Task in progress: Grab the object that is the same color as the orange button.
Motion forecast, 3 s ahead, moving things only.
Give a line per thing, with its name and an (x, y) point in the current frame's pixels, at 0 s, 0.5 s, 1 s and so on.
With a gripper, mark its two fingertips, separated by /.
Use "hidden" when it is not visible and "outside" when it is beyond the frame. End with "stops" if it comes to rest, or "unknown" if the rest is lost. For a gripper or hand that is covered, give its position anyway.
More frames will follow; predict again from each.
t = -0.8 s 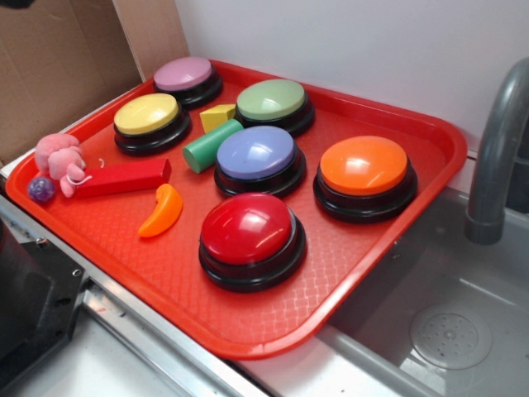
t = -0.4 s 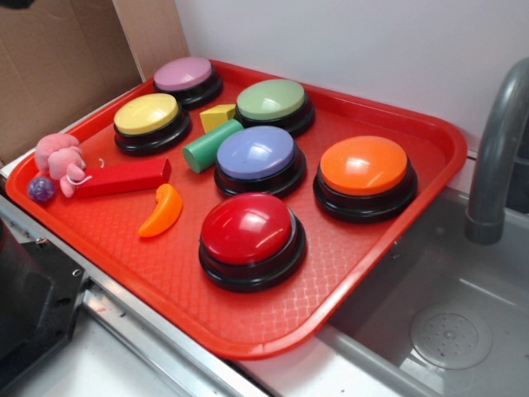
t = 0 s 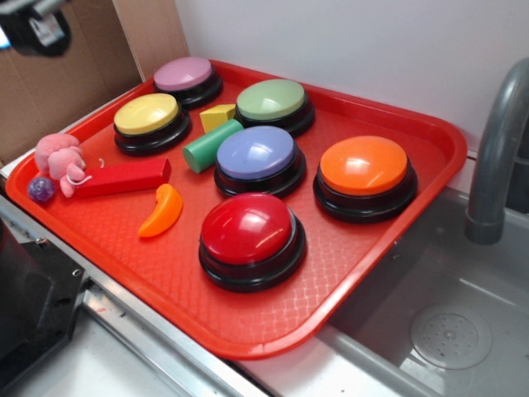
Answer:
orange toy fruit slice: (163, 213) (163, 213) (163, 213) (155, 214) (142, 218) (133, 220) (112, 179)
robot's right gripper: (16, 45)/(61, 49) (58, 117)/(117, 117) (106, 176)/(167, 173) (124, 211)/(184, 205) (134, 218)/(177, 213) (136, 219)/(169, 214) (118, 180)/(149, 180)

